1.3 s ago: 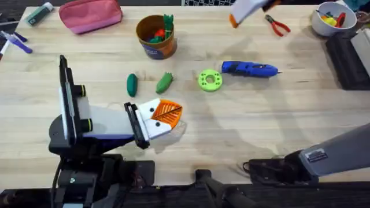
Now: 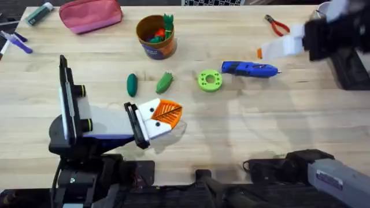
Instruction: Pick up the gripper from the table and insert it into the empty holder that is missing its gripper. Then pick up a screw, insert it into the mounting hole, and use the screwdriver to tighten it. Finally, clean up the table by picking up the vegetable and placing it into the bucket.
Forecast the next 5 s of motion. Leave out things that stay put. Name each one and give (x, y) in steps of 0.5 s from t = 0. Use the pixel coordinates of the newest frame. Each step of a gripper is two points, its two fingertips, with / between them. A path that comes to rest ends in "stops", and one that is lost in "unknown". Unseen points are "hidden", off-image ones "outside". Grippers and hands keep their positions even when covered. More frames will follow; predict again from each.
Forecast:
light green toy vegetable: (164, 83) (164, 83) (164, 83) (164, 83) (164, 83) (164, 83) (164, 83) (165, 84) (164, 79) (158, 60) (149, 35)
left gripper: (182, 106)/(182, 108) (176, 95)/(189, 122) (165, 84)/(186, 110) (132, 70)/(163, 86) (127, 61)/(157, 70) (141, 64)/(171, 77) (145, 74)/(174, 87) (155, 82)/(172, 90) (159, 79)/(170, 85) (153, 59)/(164, 65) (144, 32)/(155, 37)
right gripper: (258, 54)/(272, 56) (259, 70)/(267, 71) stops

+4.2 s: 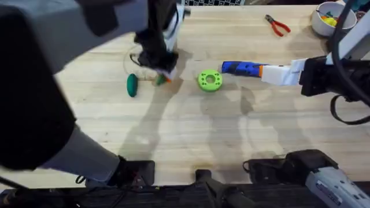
light green toy vegetable: (163, 76) (154, 50) (145, 24) (148, 34) stops
dark green toy cucumber: (132, 85) (132, 85) (132, 85) (132, 85) (132, 85) (132, 85) (131, 85) (131, 85) (125, 72) (132, 37) (145, 28)
left gripper: (159, 76)/(170, 81) (149, 49)/(161, 54) (140, 21)/(151, 26) (129, 26)/(163, 36) (97, 38)/(142, 43) (104, 95)/(140, 89) (113, 91)/(138, 88) (121, 87)/(137, 87) (119, 71)/(132, 72) (126, 34)/(139, 35) (132, 25)/(157, 28)

